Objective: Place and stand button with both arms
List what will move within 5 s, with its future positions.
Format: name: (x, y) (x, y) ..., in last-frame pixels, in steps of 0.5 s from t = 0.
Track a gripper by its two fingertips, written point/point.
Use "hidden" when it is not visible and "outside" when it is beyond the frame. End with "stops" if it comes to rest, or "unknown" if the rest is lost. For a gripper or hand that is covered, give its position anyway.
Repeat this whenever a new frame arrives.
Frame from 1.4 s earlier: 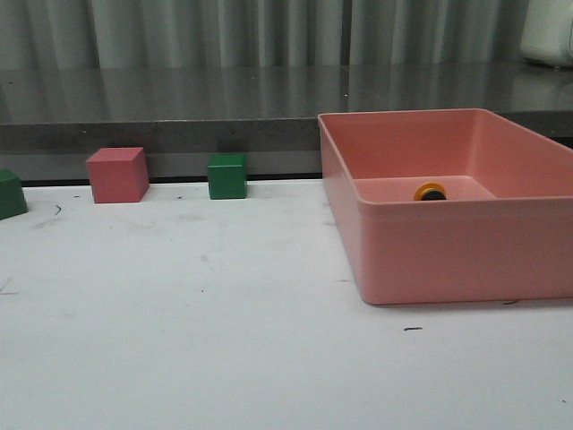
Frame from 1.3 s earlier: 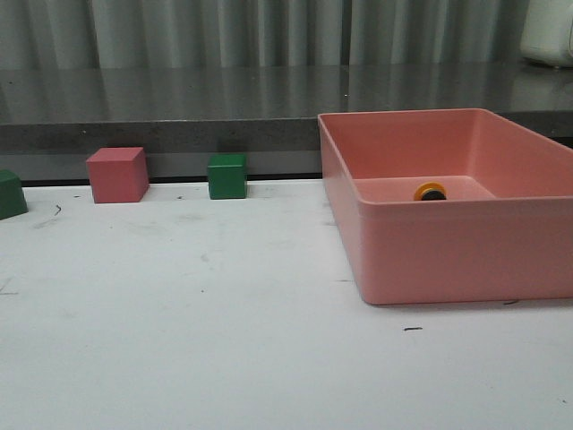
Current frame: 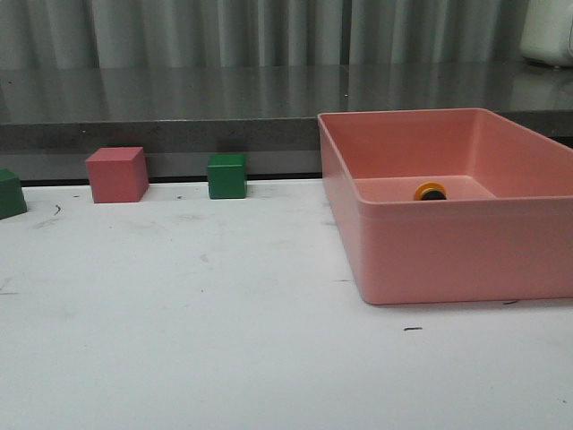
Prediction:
yellow-capped push button: (436, 210) (436, 210) (436, 210) (436, 210) (436, 210) (436, 210) (437, 209) (444, 208) (412, 204) (304, 205) (197, 205)
robot's right gripper: outside outside outside outside outside (449, 97)/(514, 101) (417, 176)/(476, 182) (415, 222)/(465, 226) (426, 182)/(459, 185) (347, 69)/(382, 73) (81, 145)/(132, 148)

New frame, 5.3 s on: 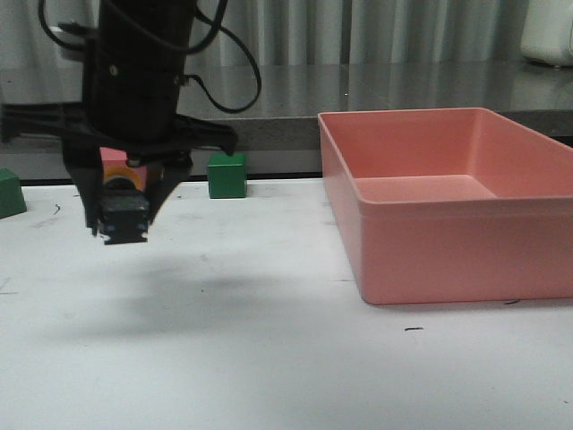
yellow-capped push button: (124, 206) (135, 233) (146, 259) (153, 276) stops
robot's left gripper: outside outside outside outside outside outside outside outside outside outside outside/(61, 110)
robot's right gripper: (94, 225)/(141, 225) (132, 296)/(174, 293) (117, 282)/(177, 279) (126, 210)/(128, 210) (120, 92)/(120, 92) (377, 30)/(377, 30) outside outside outside stops

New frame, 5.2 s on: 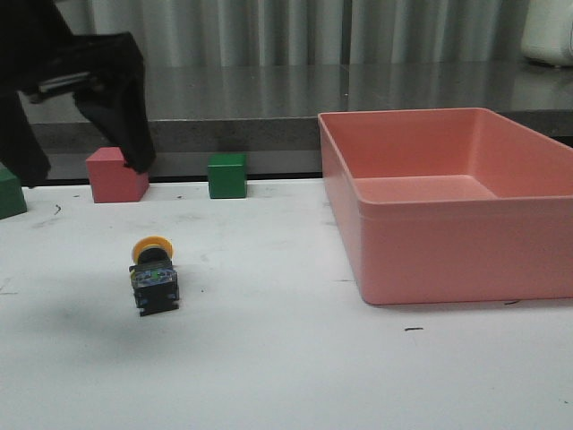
yellow-capped push button: (153, 276) (153, 276) (152, 250) (151, 206) (150, 162) (127, 132) (114, 161) (96, 206) (106, 236) (105, 243) (104, 254)
robot's left gripper: (48, 183)/(130, 172) (112, 260)/(185, 254) (123, 289)/(194, 284) (136, 292)/(172, 290) (158, 187)/(190, 184) (124, 138)/(156, 139) (123, 173)/(153, 177) (108, 224)/(136, 234) (116, 250)/(143, 261) (115, 249)/(144, 261) (111, 245)/(150, 261)

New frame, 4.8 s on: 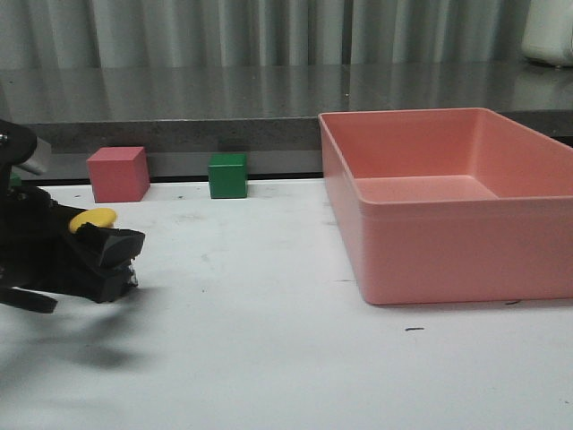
robot's left gripper: (113, 246)/(148, 260) (101, 245)/(144, 265) (12, 146)/(68, 150) outside outside outside outside outside outside outside outside

